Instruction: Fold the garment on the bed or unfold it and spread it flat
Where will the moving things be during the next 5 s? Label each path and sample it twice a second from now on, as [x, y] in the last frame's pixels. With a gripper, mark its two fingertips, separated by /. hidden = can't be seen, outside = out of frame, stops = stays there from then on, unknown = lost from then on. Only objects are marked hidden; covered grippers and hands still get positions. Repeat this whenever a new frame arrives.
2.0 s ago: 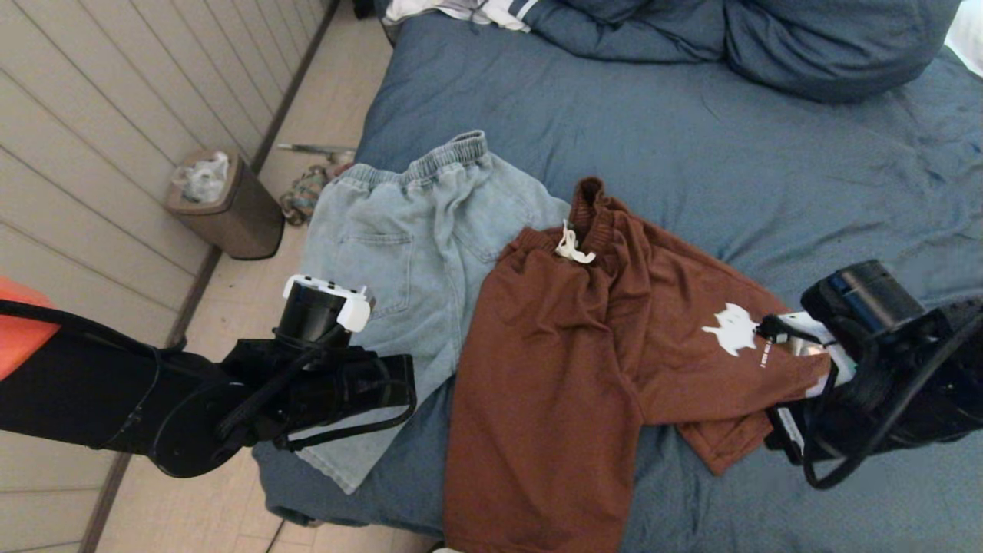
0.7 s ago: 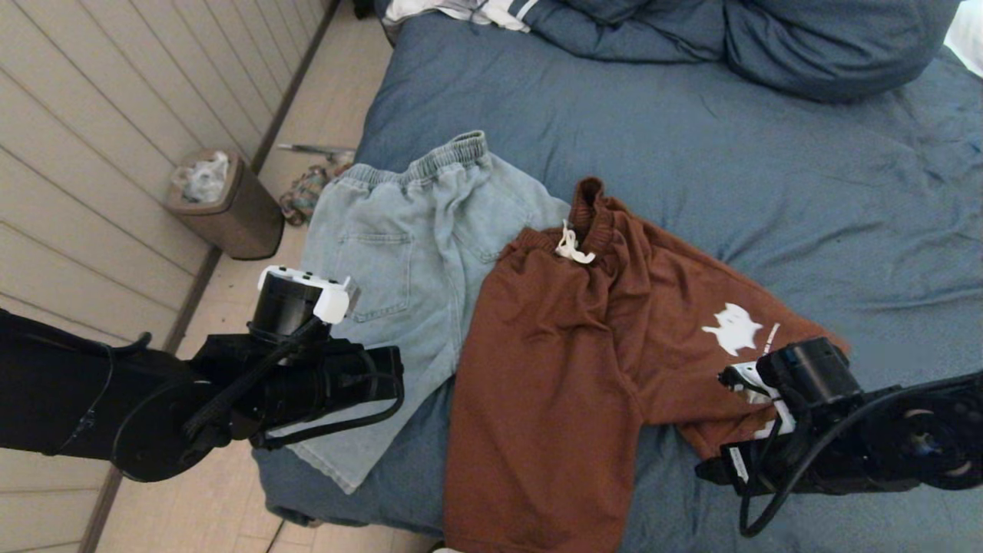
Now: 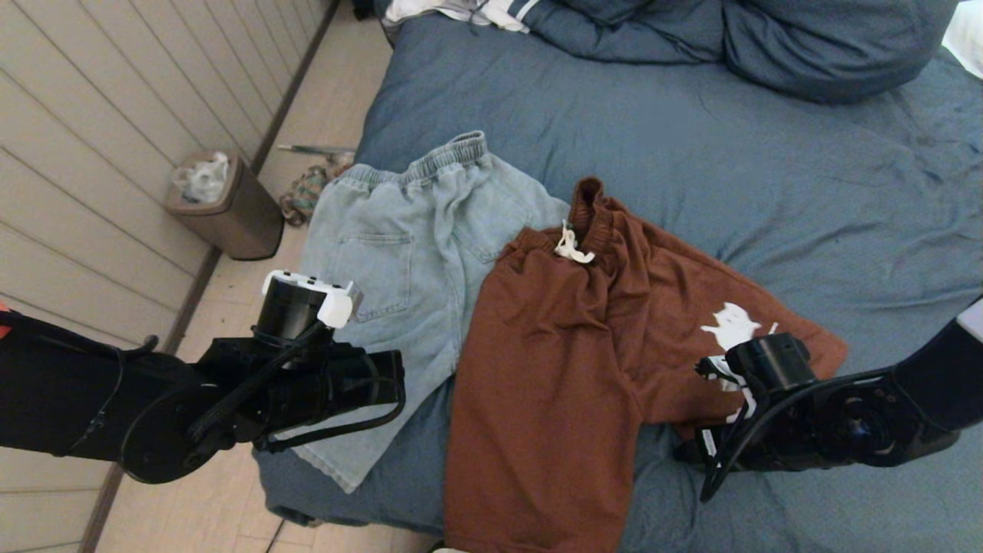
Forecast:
brown shorts: [613, 367] [613, 367] [614, 368] [620, 377] [625, 383] stops
robot's left gripper: [400, 371]/[401, 371] [400, 372]/[401, 372] [401, 374]/[402, 374] [408, 382]/[409, 382] [408, 385]/[410, 385] [411, 386]/[412, 386] [415, 384]/[416, 384] [410, 376]/[411, 376] [343, 333]/[344, 332] outside outside
robot's right gripper: [673, 448]/[741, 440] [682, 436]/[730, 431] [719, 450]/[722, 450] [771, 513]/[775, 513] outside outside [736, 425]/[807, 428] [765, 257]/[842, 291] [792, 262]/[883, 294] [949, 400]/outside outside

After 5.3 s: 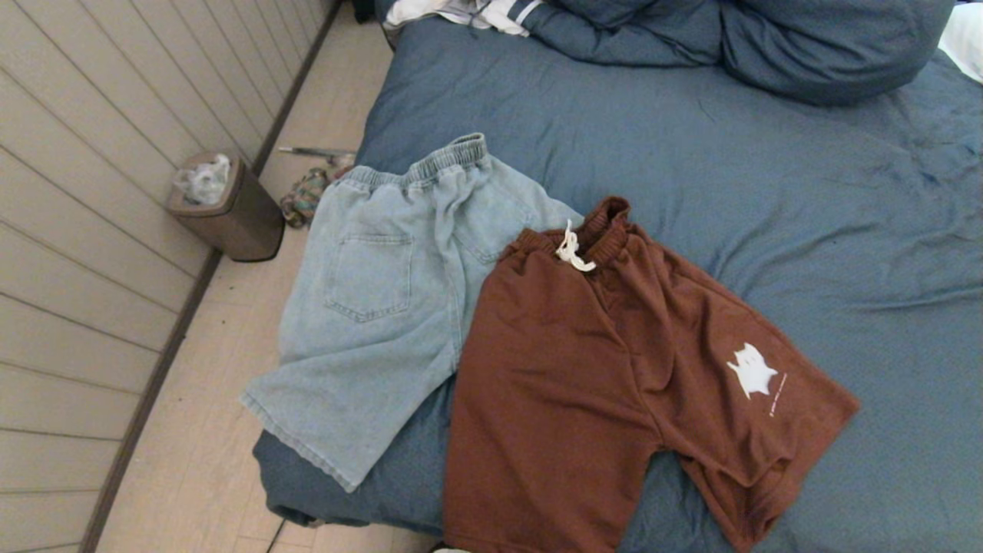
robot's right gripper: outside [940, 551]/outside [927, 550]/outside outside outside outside outside stops

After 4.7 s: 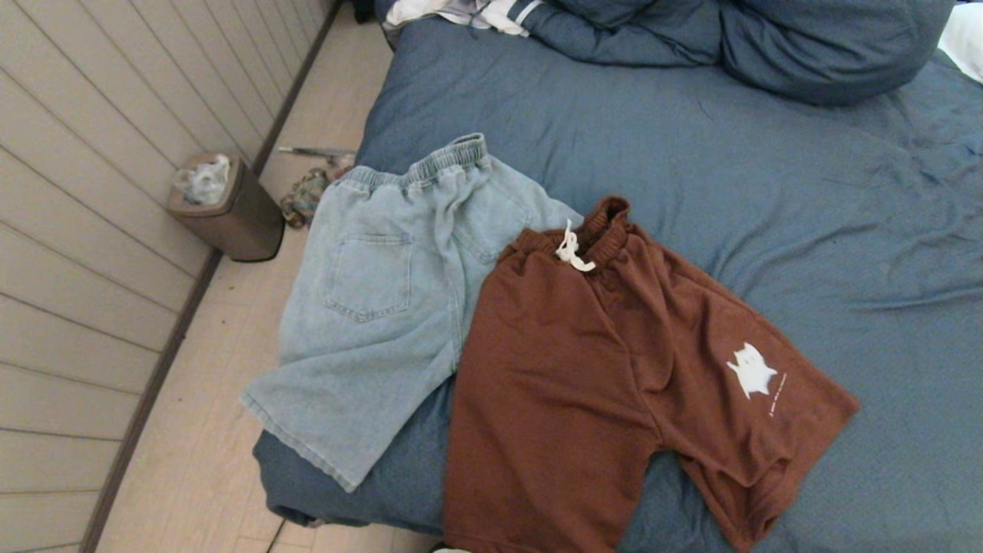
robot's left gripper: outside outside outside outside outside outside [49, 345]/[51, 345] [299, 320]/[300, 320] [402, 309]/[403, 308] [403, 326]/[404, 326] [402, 332]/[403, 332]
robot's right gripper: outside outside outside outside outside outside [972, 321]/[975, 322] [767, 273]/[769, 274] [635, 262]/[637, 262] [539, 276]/[541, 276] [513, 293]/[515, 293]

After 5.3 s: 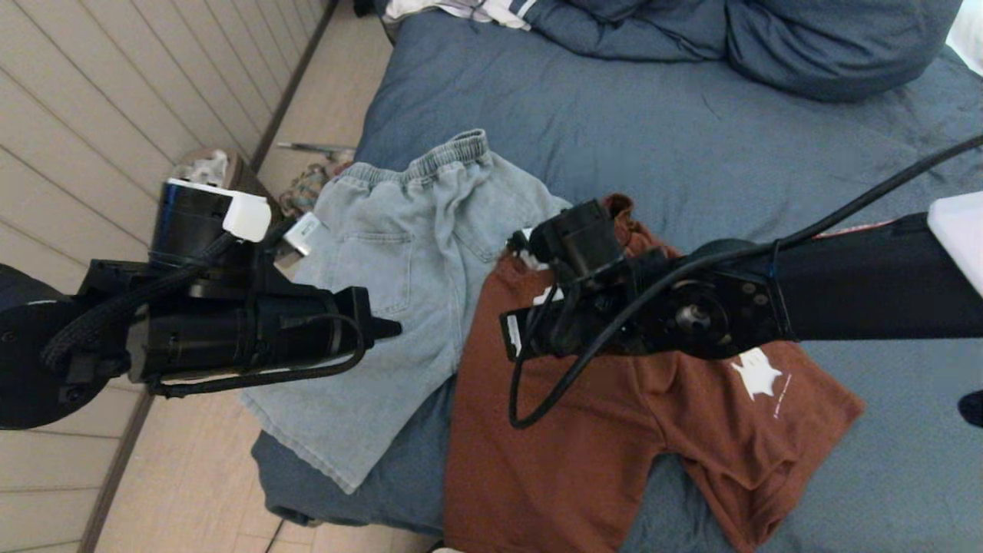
brown shorts: [627, 386] [627, 386] [627, 386] [627, 386] [627, 386] [627, 384] [640, 378] [665, 373] [692, 372] [713, 370] [717, 365]
robot's left gripper: [397, 328]/[398, 327] [380, 327]/[381, 327] [375, 320]/[376, 320] [380, 327]/[381, 327] [384, 330]/[385, 330] [385, 331]/[386, 331] [387, 334]/[389, 334] [397, 344]/[398, 344] [400, 347]/[401, 347] stops
robot's right gripper: [512, 331]/[514, 331] [498, 454]/[500, 452] [456, 514]/[490, 476] [438, 529]/[487, 475] [460, 504]/[489, 475] [466, 460]/[468, 459] [516, 426]/[518, 425] [658, 381]/[661, 381] [812, 361]/[815, 361] [861, 361]/[864, 361] [865, 364]/[867, 364]

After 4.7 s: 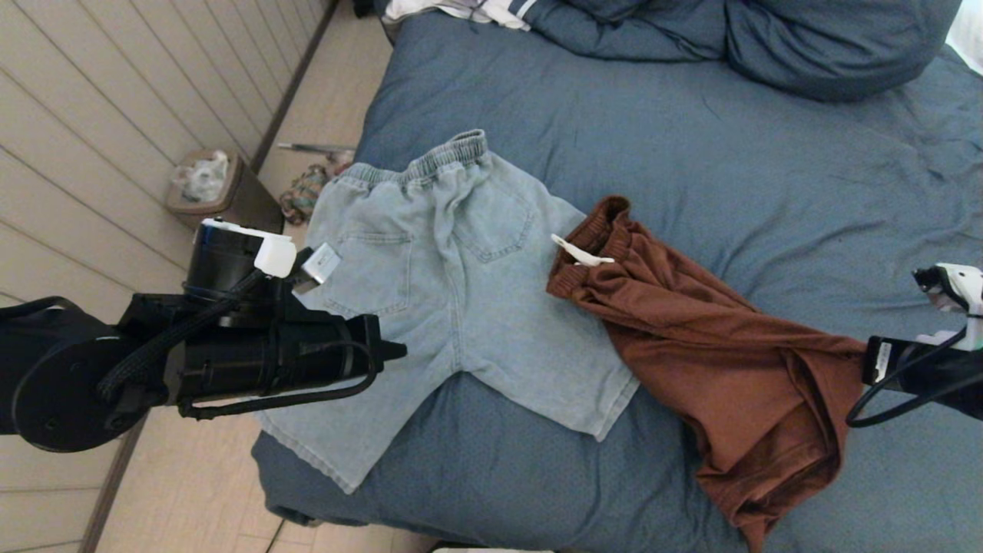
robot's left gripper: [403, 350]/[404, 349] [405, 353]/[406, 353] [407, 356]/[408, 355] [425, 357]/[426, 357] [483, 319]/[485, 319] [444, 356]/[445, 355] [434, 359]/[436, 359] [439, 369]/[440, 368] [447, 380]/[448, 380] stops
robot's right gripper: [861, 356]/[863, 356] [860, 367]/[870, 369] [839, 353]/[893, 363] [816, 319]/[818, 319] [779, 303]/[781, 304] [615, 298]/[634, 295] [537, 299]/[585, 276] [540, 308]/[596, 271] [549, 337]/[606, 293] [558, 316]/[600, 285] [574, 290]/[576, 288]

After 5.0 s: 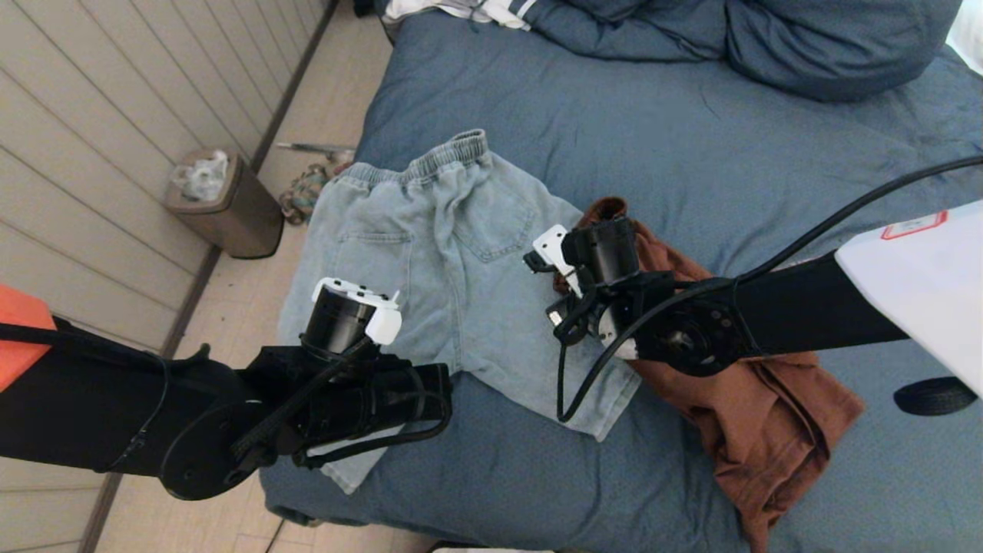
brown shorts: [716, 361] [718, 357] [721, 353] [717, 354] [710, 354] [705, 349] [702, 347] [710, 351] [722, 354] [708, 350] [695, 348]
robot's left gripper: [449, 387]/[450, 387] [460, 403]/[461, 403] [467, 411]/[468, 411] [469, 420]/[470, 420] [470, 427]/[471, 427] [470, 428]/[471, 428] [470, 429]/[471, 429] [470, 430]/[471, 430] [475, 437]/[476, 437] stops
robot's right gripper: [574, 290]/[576, 288] [628, 228]/[631, 226] [658, 182]/[661, 181] [638, 181]/[641, 180] [599, 194]/[602, 193] [588, 187]/[591, 187] [607, 173]/[610, 173] [652, 187]/[654, 188] [689, 185]/[692, 186] [648, 174]/[650, 175] [560, 187]/[563, 188]

